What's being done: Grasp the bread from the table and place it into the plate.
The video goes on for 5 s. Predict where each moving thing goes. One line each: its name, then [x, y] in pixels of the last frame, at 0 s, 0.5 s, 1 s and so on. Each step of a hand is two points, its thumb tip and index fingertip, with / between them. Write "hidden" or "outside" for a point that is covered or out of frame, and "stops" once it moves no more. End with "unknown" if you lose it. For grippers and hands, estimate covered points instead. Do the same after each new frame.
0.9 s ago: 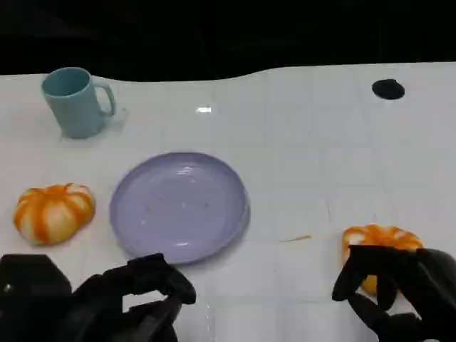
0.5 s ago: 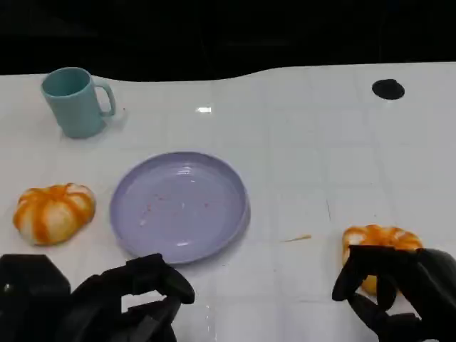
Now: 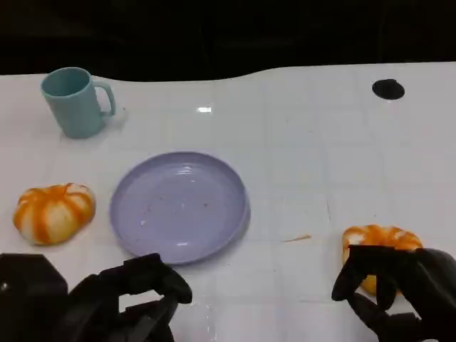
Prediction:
orange striped bread roll: [382, 260] [382, 260] [382, 260] [382, 260] [382, 260] [379, 259] [375, 254] [376, 245] [360, 231] [320, 212] [268, 201]
left robot hand: [172, 300]/[187, 301] [170, 299]/[186, 300] [172, 300]/[188, 300] [174, 300]/[190, 300] [176, 301]/[192, 301] [178, 300]/[193, 300] [180, 300]/[195, 300] [180, 300]/[195, 300] [181, 300]/[196, 300] [182, 301]/[198, 301] [186, 304]/[202, 305]
right robot hand: [350, 296]/[336, 298] [346, 291]/[326, 280] [357, 296]/[334, 261] [367, 302]/[342, 242] [378, 307]/[350, 224] [370, 298]/[347, 227] [360, 284]/[343, 226] [358, 275]/[344, 228] [340, 261]/[330, 222] [300, 241]/[294, 207] [251, 231]/[243, 199]

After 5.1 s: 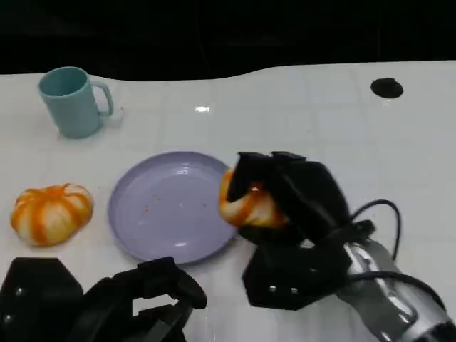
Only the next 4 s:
orange striped bread roll: [256, 199] [203, 188] [187, 202] [182, 218] stops
left robot hand: [187, 305]/[203, 306] [192, 308]/[208, 309] [194, 309]/[210, 310] [194, 309]/[210, 310] [192, 309]/[208, 310] [190, 309]/[205, 310] [186, 309]/[202, 310] [182, 310]/[198, 311] [178, 310]/[195, 311]
right robot hand: [239, 230]/[232, 199] [188, 218]/[178, 186] [176, 219]/[159, 177] [183, 227]/[159, 177] [224, 247]/[200, 215] [264, 267]/[241, 253] [298, 282]/[276, 279] [327, 293]/[306, 295] [355, 305]/[337, 312]

